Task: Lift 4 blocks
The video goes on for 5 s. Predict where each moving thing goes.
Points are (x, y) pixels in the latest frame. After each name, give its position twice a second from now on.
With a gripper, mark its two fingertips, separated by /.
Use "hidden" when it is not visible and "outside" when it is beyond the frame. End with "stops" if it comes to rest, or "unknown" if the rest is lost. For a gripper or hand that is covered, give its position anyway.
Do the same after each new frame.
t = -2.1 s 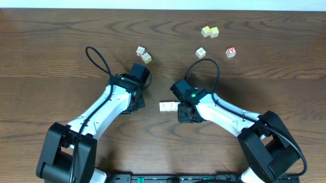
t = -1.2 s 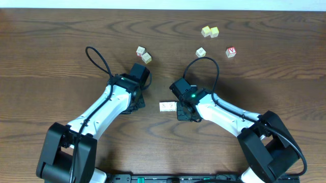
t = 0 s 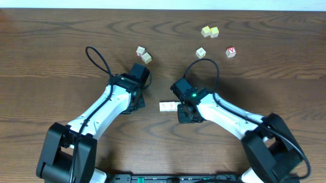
robot's left gripper: (128, 106)/(128, 106) (129, 105)/(130, 105) (138, 106)/(139, 106) (141, 107)/(141, 107) (149, 106)/(150, 106) (155, 107)/(156, 107) (156, 108)/(156, 108) (157, 108)/(157, 108) (157, 108)/(158, 108) (156, 108)/(157, 108) (153, 108)/(154, 108)
robot's right gripper: (189, 118)/(189, 118) (206, 96)/(206, 96) (193, 106)/(193, 106) (191, 108)/(191, 108) (192, 108)/(192, 108) (192, 108)/(192, 108) (190, 108)/(190, 108) (189, 108)/(189, 108) (189, 109)/(189, 109) (189, 107)/(189, 107) (188, 106)/(188, 106)

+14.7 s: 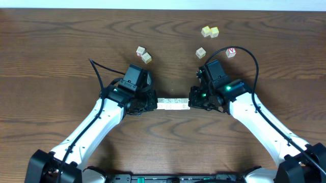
white wooden letter block: (161, 104) (161, 104) (161, 104) (161, 104) (162, 105) (163, 106) (163, 107) (162, 109) (163, 112) (164, 114) (165, 116)
white wooden letter block: (169, 104) (169, 104) (169, 104) (169, 104) (170, 105) (171, 105) (171, 106) (170, 109) (171, 112) (172, 114) (172, 116)
white wooden letter block: (177, 104) (177, 104) (177, 104) (177, 104) (178, 104) (179, 104) (179, 106) (178, 108) (179, 111) (180, 113) (180, 115)
white wooden letter block: (185, 104) (186, 104) (186, 103) (186, 103) (186, 103) (187, 103) (187, 106) (187, 107) (187, 111) (187, 113) (188, 115)
robot's left gripper: (155, 103)/(156, 103) (155, 103)/(156, 103) (155, 103)/(156, 103) (155, 103)/(156, 103) (155, 104)/(156, 104) (157, 106)/(158, 106) (157, 106)/(158, 106) (157, 109)/(158, 109) (157, 112)/(158, 112) (160, 114)/(160, 114) (160, 115)/(161, 114)
robot's right gripper: (190, 101)/(190, 101) (190, 101)/(190, 101) (190, 101)/(190, 101) (189, 101)/(189, 101) (190, 100)/(190, 100) (191, 100)/(191, 100) (191, 102)/(191, 102) (190, 105)/(190, 105) (189, 107)/(189, 107) (191, 111)/(191, 111) (192, 115)/(192, 115)

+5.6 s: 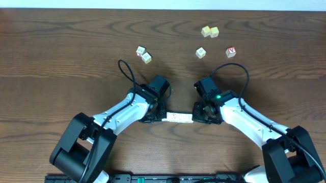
robot's left gripper: (157, 117)/(158, 117) (127, 106)/(131, 105) (87, 118)/(107, 107) (87, 118)/(107, 107) (87, 118)/(107, 107) (87, 118)/(107, 107) (87, 118)/(107, 107) (87, 118)/(107, 107) (84, 118)/(105, 107) (84, 110)/(105, 102) (89, 101)/(110, 101)
robot's right gripper: (199, 118)/(199, 118) (217, 115)/(218, 115) (222, 136)/(252, 143) (222, 137)/(251, 144) (224, 110)/(249, 107) (229, 105)/(254, 101) stops

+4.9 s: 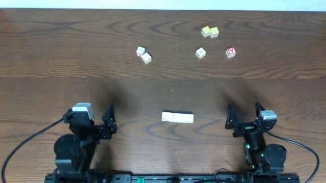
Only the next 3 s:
robot's left gripper: (90, 105)/(111, 105) (84, 101)/(104, 100) (87, 105)/(106, 103) (89, 104)/(110, 104) stops

